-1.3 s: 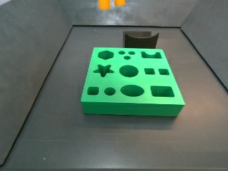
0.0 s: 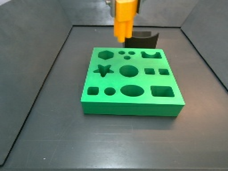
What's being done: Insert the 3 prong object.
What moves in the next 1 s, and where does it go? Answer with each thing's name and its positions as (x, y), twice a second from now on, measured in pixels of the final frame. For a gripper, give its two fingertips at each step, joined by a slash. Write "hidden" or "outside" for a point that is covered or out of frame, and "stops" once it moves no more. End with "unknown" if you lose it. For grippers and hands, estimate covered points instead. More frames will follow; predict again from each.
orange three-prong object: (125, 19) (131, 24) (131, 32)
robot gripper: (113, 17)/(138, 13) (121, 24)/(144, 20) (122, 33)/(144, 29)

